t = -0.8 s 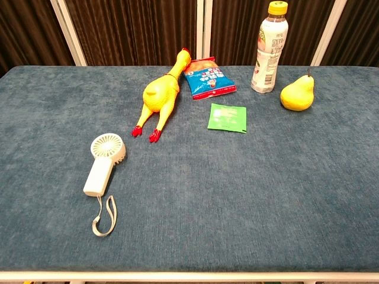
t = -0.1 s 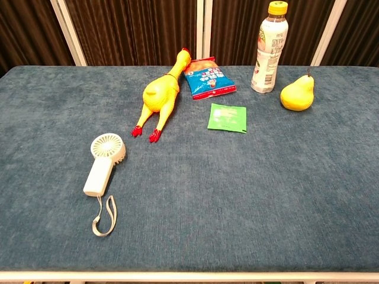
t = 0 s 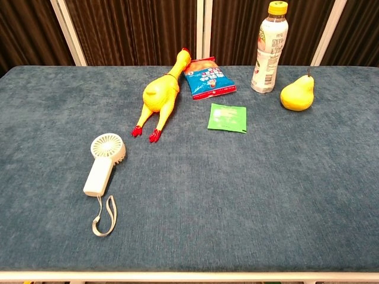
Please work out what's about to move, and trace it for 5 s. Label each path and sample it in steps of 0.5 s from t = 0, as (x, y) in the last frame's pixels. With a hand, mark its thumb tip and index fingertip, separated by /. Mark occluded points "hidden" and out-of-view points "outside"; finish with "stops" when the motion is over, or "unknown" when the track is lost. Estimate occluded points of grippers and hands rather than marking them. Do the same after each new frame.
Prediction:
left robot hand: outside outside outside (40, 185)/(74, 154) (68, 185)/(99, 155) (75, 186)/(105, 158) (74, 187)/(103, 159) (74, 188)/(102, 161) (78, 192)/(104, 163) (75, 186)/(104, 156) (43, 144)/(69, 111)

